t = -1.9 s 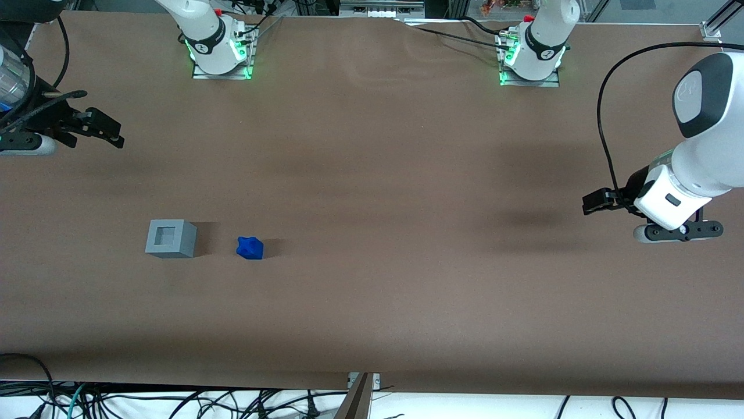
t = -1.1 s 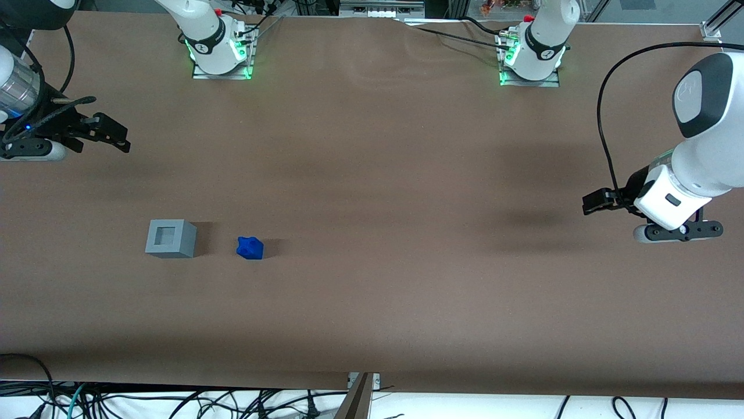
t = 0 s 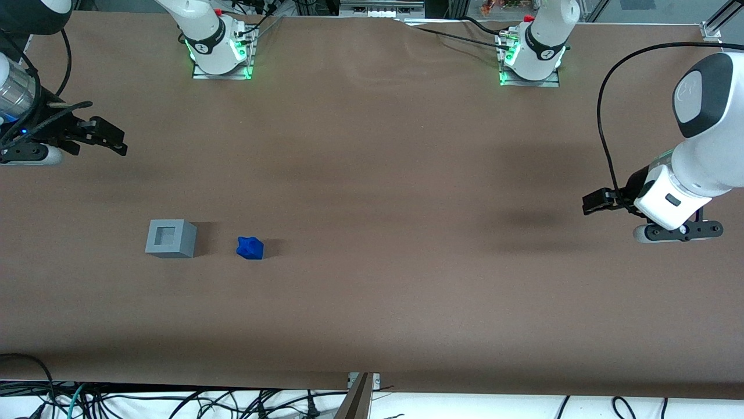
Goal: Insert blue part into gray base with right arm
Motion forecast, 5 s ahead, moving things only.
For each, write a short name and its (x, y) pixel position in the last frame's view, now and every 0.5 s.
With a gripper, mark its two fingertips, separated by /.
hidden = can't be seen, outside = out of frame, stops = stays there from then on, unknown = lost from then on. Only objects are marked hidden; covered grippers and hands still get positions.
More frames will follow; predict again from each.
blue part: (250, 248) (250, 248) (250, 248) (250, 248) (250, 248) (249, 248) (235, 250) (221, 251) (205, 252) (157, 239) (149, 232)
gripper: (80, 152)/(123, 152) (84, 151)/(127, 151) (101, 157)/(143, 156) (139, 187)/(178, 185) (197, 229)/(231, 230) (228, 244)/(261, 243) (233, 248)/(264, 248) (241, 248)/(257, 249) (196, 249)/(214, 251) (141, 233)/(161, 234) (133, 230)/(153, 230)

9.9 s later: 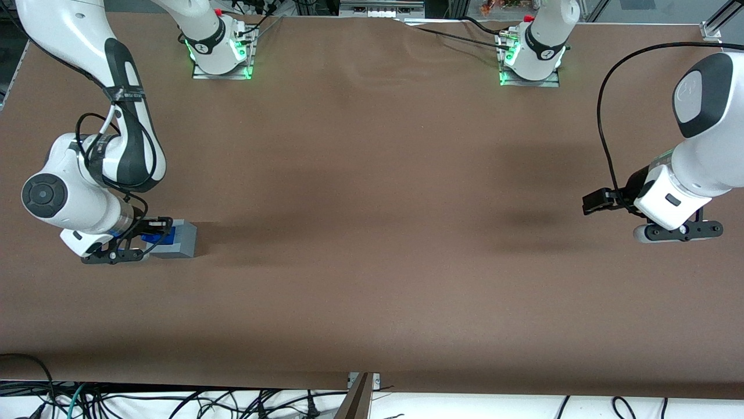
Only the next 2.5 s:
gripper: (148, 234)/(167, 233) (135, 234)/(170, 232) (118, 214)/(155, 212) (77, 177)/(119, 172) (60, 163)/(102, 161) (63, 159)/(105, 158)

